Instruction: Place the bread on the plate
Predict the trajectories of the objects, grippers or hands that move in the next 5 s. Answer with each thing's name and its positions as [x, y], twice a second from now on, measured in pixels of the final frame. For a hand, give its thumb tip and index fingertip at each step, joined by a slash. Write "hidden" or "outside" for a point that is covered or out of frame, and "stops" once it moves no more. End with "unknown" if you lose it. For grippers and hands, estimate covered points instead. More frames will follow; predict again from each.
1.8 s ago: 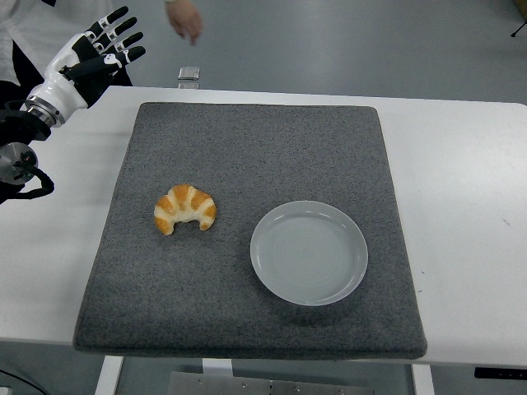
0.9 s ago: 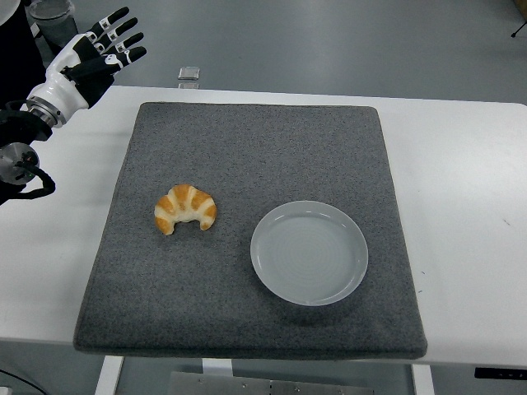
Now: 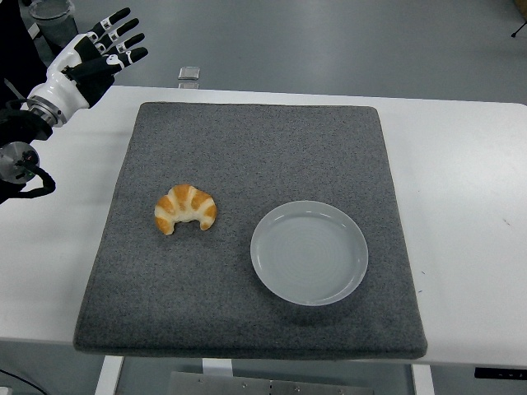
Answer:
croissant: [185, 208] [185, 208] [185, 208] [185, 208] [185, 208] [185, 208] [185, 208] [185, 205] [186, 194] [169, 158] [144, 93]
black and white robot hand: [147, 51]/[129, 10] [167, 53]/[156, 1] [191, 96]/[205, 29] [179, 156]/[209, 96] [172, 211]/[214, 157] [184, 222]/[220, 173] [191, 223]/[219, 184] [196, 216]/[217, 192] [197, 201]/[214, 186] [181, 163]/[197, 147] [156, 98]/[171, 79]

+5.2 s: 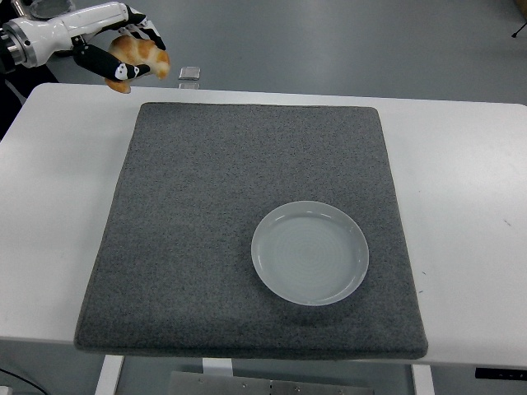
croissant: [137, 63] [190, 52] [246, 83] [284, 116] [301, 180] [313, 214] [314, 229] [313, 238] [312, 239] [310, 237] [310, 235]
black and white robot hand: [150, 68]/[165, 49] [203, 59]/[220, 39] [258, 95]/[281, 79] [294, 130]/[320, 118] [309, 193]/[334, 186] [321, 224]/[346, 220] [321, 239]/[345, 235] [319, 248]/[342, 243] [318, 249]/[343, 243] [314, 255]/[358, 232] [312, 233]/[367, 187]

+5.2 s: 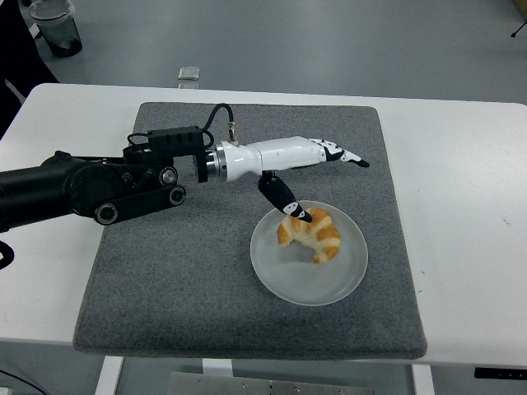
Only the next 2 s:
black and white robot hand: [311, 220]/[369, 165] [296, 133]/[325, 61] [260, 55]/[252, 2] [215, 19]/[189, 0] [176, 12]/[148, 0]

